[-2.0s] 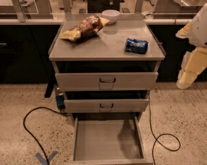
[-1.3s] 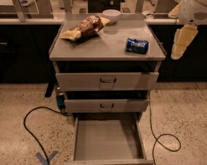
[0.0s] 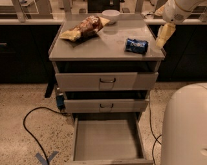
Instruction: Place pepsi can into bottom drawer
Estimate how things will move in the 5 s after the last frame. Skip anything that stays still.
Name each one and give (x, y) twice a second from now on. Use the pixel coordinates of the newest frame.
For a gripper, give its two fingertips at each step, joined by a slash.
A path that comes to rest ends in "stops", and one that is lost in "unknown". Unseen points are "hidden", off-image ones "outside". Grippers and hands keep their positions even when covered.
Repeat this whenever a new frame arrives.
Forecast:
blue pepsi can: (137, 46) (137, 46) (137, 46) (137, 46) (137, 46) (137, 46) (137, 46) (136, 49) (134, 49) (132, 48) (136, 47)
robot gripper: (158, 47)/(155, 14) (149, 51)/(146, 19) (140, 54)/(138, 24) (137, 56)/(137, 27) (135, 59)/(136, 30) (134, 59)/(135, 33) (133, 59)/(134, 37) (131, 55)/(132, 42) (129, 54)/(130, 42) (128, 53)/(128, 39) (131, 54)/(130, 38)

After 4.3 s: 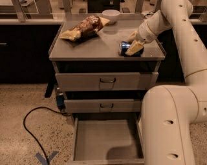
blue pepsi can: (131, 49) (135, 47) (138, 49) (135, 60) (131, 71) (128, 85) (127, 102) (126, 104) (121, 115) (117, 127) (114, 133)
robot gripper: (127, 54)/(127, 41) (130, 53)/(129, 38) (134, 57)/(131, 38) (131, 68)/(129, 50) (127, 79)/(126, 62) (124, 92)/(124, 76) (123, 109)/(123, 94) (122, 110)/(122, 96) (118, 121)/(118, 107) (113, 132)/(115, 120) (111, 139)/(113, 126)

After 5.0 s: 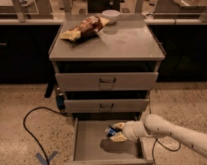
blue pepsi can: (114, 133) (115, 141) (114, 146) (113, 143) (112, 142) (111, 143) (111, 143) (110, 145) (110, 146) stops
robot gripper: (111, 139)/(113, 126) (111, 146)/(114, 134) (110, 150)/(114, 140) (108, 147)/(112, 137) (108, 145)/(111, 136) (107, 146)/(111, 136) (106, 146)/(110, 137) (106, 147)/(110, 138) stops

